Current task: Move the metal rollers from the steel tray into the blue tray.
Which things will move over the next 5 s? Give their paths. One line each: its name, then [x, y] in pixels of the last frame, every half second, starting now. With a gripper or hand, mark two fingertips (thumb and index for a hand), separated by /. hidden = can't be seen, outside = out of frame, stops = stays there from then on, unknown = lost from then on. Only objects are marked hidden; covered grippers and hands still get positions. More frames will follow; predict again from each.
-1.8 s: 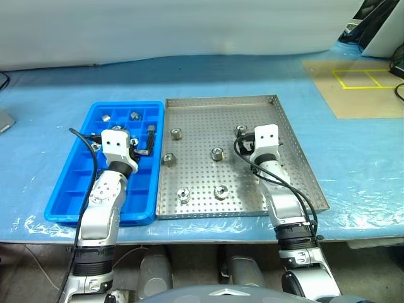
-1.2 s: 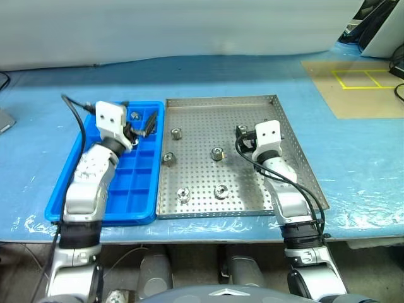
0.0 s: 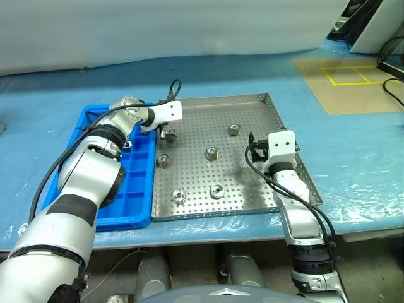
metal roller: [170, 135] [169, 134] [168, 133] [168, 133] [166, 138] [165, 137] [163, 133] [161, 133] [159, 132] [156, 134] [151, 134]
metal roller: [212, 153] [211, 154] [210, 154] [210, 154] [209, 154] [208, 154] [208, 155] [207, 155] [207, 155] [203, 155] [199, 155]
metal roller: [179, 196] [178, 197] [178, 197] [177, 198] [177, 198] [176, 199] [176, 199] [175, 199] [175, 199] [172, 201] [169, 201]
metal roller: [164, 160] [163, 161] [163, 162] [162, 162] [161, 162] [160, 163] [159, 163] [159, 163] [158, 163] [154, 165] [151, 166]
left gripper: [169, 126]/[167, 138] [169, 127]/[167, 140] [170, 128]/[168, 142] [170, 128]/[169, 143] [168, 129]/[167, 136] [172, 132]/[172, 139] [178, 130]/[178, 136] [171, 128]/[169, 137] [163, 127]/[160, 137] [158, 129]/[155, 143] [154, 128]/[150, 143]
right gripper: [251, 131]/[283, 128] [236, 136]/[265, 125] [228, 142]/[255, 127] [222, 146]/[246, 128] [223, 143]/[247, 126] [222, 143]/[247, 125] [221, 143]/[245, 126] [220, 145]/[245, 128] [219, 147]/[244, 131] [222, 150]/[247, 134] [223, 151]/[249, 137]

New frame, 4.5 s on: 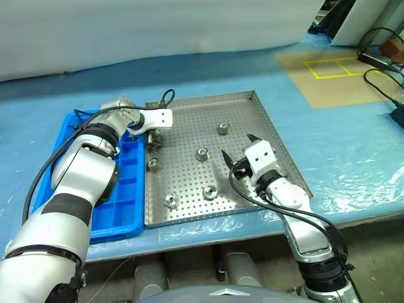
metal roller: [156, 134] [151, 134] [150, 133] [145, 135] [145, 140] [153, 138] [152, 133] [122, 142] [94, 156] [94, 164] [94, 171]
metal roller: [203, 155] [199, 155] [198, 155] [194, 155] [193, 155] [198, 155] [207, 154] [215, 154] hidden hidden [224, 157]
metal roller: [172, 201] [169, 201] [168, 201] [165, 203] [164, 203] [168, 202] [175, 199] [184, 197] [189, 195] stops
metal roller: [154, 165] [151, 166] [150, 167] [146, 168] [145, 169] [149, 167] [159, 164] [170, 161] [177, 160] stops
left gripper: [158, 129]/[155, 143] [154, 128]/[150, 143] [152, 128]/[149, 143] [148, 131]/[145, 142] [147, 134]/[145, 146] [155, 131]/[153, 144] [154, 126]/[153, 140] [122, 136]/[126, 150] [92, 144]/[103, 158] [96, 135]/[109, 152] [100, 127]/[114, 145]
right gripper: [222, 150]/[247, 134] [223, 151]/[249, 137] [222, 150]/[249, 136] [222, 150]/[249, 136] [219, 148]/[245, 135] [213, 146]/[239, 131] [200, 147]/[218, 126] [179, 153]/[190, 126] [163, 155]/[170, 126] [168, 156]/[176, 127] [173, 156]/[181, 127]

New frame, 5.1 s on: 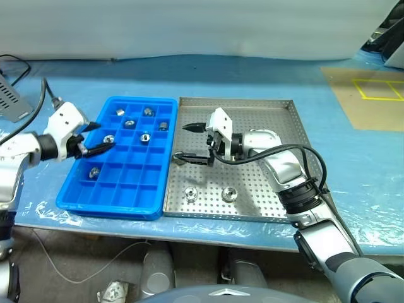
metal roller: [94, 173] hidden hidden hidden hidden hidden [68, 194] stops
metal roller: [224, 157] [220, 156] [216, 155] [211, 154] [211, 154] [213, 155] [206, 154] [206, 154] [206, 154] [206, 154] [205, 151]
metal roller: [191, 194] [187, 194] [183, 195] [179, 196] [179, 196] [180, 197] [174, 198] stops
metal roller: [179, 158] [174, 159] [169, 159] [164, 160] [164, 160] [164, 162] [159, 163] stops
left gripper: [101, 125]/[116, 144] [131, 123]/[135, 143] [150, 134]/[146, 154] [169, 146]/[158, 165] [172, 150]/[160, 172] [199, 148]/[191, 170] [217, 133]/[219, 157] [213, 141]/[214, 164] [210, 146]/[210, 167] [210, 149]/[210, 162] [209, 146]/[209, 159]
right gripper: [174, 156]/[182, 128] [185, 152]/[197, 128] [193, 154]/[208, 132] [201, 155]/[220, 136] [200, 157]/[219, 138] [224, 153]/[246, 138] [239, 156]/[264, 142] [237, 157]/[262, 142] [235, 157]/[260, 142] [234, 157]/[258, 142] [227, 160]/[249, 144]

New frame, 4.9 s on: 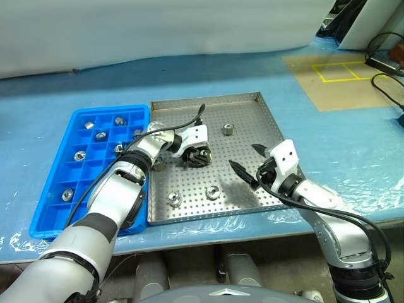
metal roller: [67, 195] [74, 189] [88, 178] hidden hidden [100, 169] [94, 172] hidden hidden hidden hidden
metal roller: [205, 155] [184, 145] [146, 143] [127, 144] [125, 144] hidden [119, 152] hidden hidden hidden hidden
metal roller: [174, 199] [180, 198] [188, 196] [197, 194] [197, 194] [196, 194] [187, 195] [177, 196] [176, 197] [176, 196] [181, 189]
metal roller: [158, 163] [164, 162] [176, 160] [186, 157] [187, 157] [185, 157] [180, 158] hidden [161, 161] stops
left gripper: [209, 150]/[209, 163] [189, 139]/[191, 152] [148, 136]/[155, 148] [123, 139]/[136, 149] [122, 137]/[137, 147] [136, 127]/[157, 144] [181, 134]/[181, 160] [194, 165]/[179, 188] [191, 184]/[173, 206] [192, 190]/[176, 211] [190, 185]/[181, 199]
right gripper: [229, 160]/[251, 145] [207, 157]/[224, 137] [174, 152]/[184, 128] [159, 156]/[166, 130] [164, 155]/[171, 129] [176, 150]/[185, 126] [206, 148]/[222, 128] [223, 160]/[244, 143] [222, 166]/[243, 149] [221, 171]/[242, 154] [220, 170]/[241, 153]
hand on the right: outside outside outside outside outside outside [373, 15]/[369, 24] [339, 14]/[335, 22] [336, 15]/[331, 23] [332, 16]/[327, 24] [332, 17]/[328, 25]

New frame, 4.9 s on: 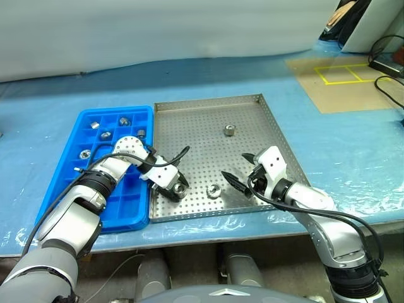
metal roller: hidden [73, 189] hidden hidden [110, 162] hidden hidden hidden hidden hidden hidden
metal roller: hidden hidden [99, 164] [118, 153] [130, 148] hidden hidden hidden hidden hidden hidden
metal roller: [180, 190] [187, 186] [170, 150] [121, 145] [105, 162] [103, 176] [102, 185] [101, 195] stops
metal roller: [161, 162] hidden [164, 162] [181, 159] [190, 158] [187, 158] [181, 158] [175, 158] [175, 157] [176, 156] [176, 151]
left gripper: [188, 186]/[179, 201] [196, 181]/[189, 194] [176, 142]/[177, 158] [123, 136]/[134, 150] [105, 154]/[118, 166] [115, 160]/[128, 174] [133, 154]/[147, 171] [152, 149]/[166, 168] [150, 147]/[164, 167] [146, 146]/[162, 167] [145, 143]/[162, 164]
right gripper: [221, 171]/[241, 154] [218, 165]/[238, 148] [195, 157]/[204, 131] [161, 159]/[161, 130] [151, 166]/[148, 136] [158, 166]/[158, 138] [168, 165]/[172, 140] [178, 164]/[186, 141] [177, 164]/[183, 145] [173, 162]/[179, 148] [170, 157]/[175, 146]
hand on the right: [331, 17]/[327, 25] [335, 16]/[330, 24] [341, 17]/[336, 25] [380, 27]/[375, 35] outside [394, 35]/[389, 41] [381, 29]/[376, 37] [369, 24]/[363, 32] stops

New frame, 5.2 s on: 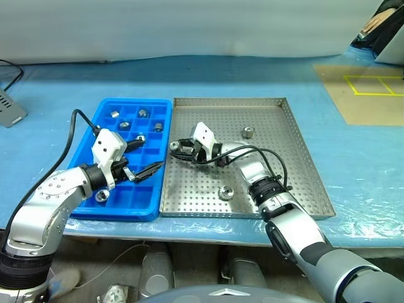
metal roller: hidden [91, 172] [90, 173] [90, 173] [90, 173] hidden [99, 167] [117, 158] hidden hidden hidden
metal roller: hidden hidden hidden hidden hidden hidden [122, 150] [140, 145] [136, 146] [128, 148] hidden
metal roller: [102, 196] [102, 196] hidden [121, 150] [187, 171] [217, 199] [226, 203] hidden hidden [226, 201] [218, 199]
metal roller: [175, 147] [184, 134] [193, 132] [195, 130] [194, 127] [187, 129] [156, 142] [134, 164] [136, 168] [137, 171] [128, 178]
left gripper: [145, 141]/[163, 162] [146, 149]/[165, 169] [142, 152]/[161, 171] [141, 152]/[160, 171] [140, 152]/[158, 172] [139, 148]/[158, 169] [92, 176]/[121, 190] [76, 189]/[109, 200] [101, 172]/[129, 187] [129, 152]/[150, 171] [156, 140]/[171, 161]
right gripper: [170, 153]/[175, 141] [179, 141]/[184, 129] [187, 140]/[192, 127] [188, 137]/[194, 124] [187, 134]/[193, 122] [181, 136]/[186, 122] [151, 151]/[155, 135] [132, 173]/[136, 156] [153, 165]/[160, 145] [179, 153]/[189, 130] [202, 153]/[214, 130]
hand on the left: outside [49, 173]/[62, 171] [90, 174]/[99, 169] [117, 148]/[125, 142] [169, 148]/[173, 146] outside outside outside outside outside outside
hand on the right: [368, 23]/[362, 31] [370, 23]/[364, 31] [368, 23]/[363, 32] [369, 23]/[363, 32] [369, 23]/[364, 32] [368, 23]/[362, 32] [388, 30]/[383, 38] outside outside [389, 32]/[384, 39] [367, 24]/[362, 32]

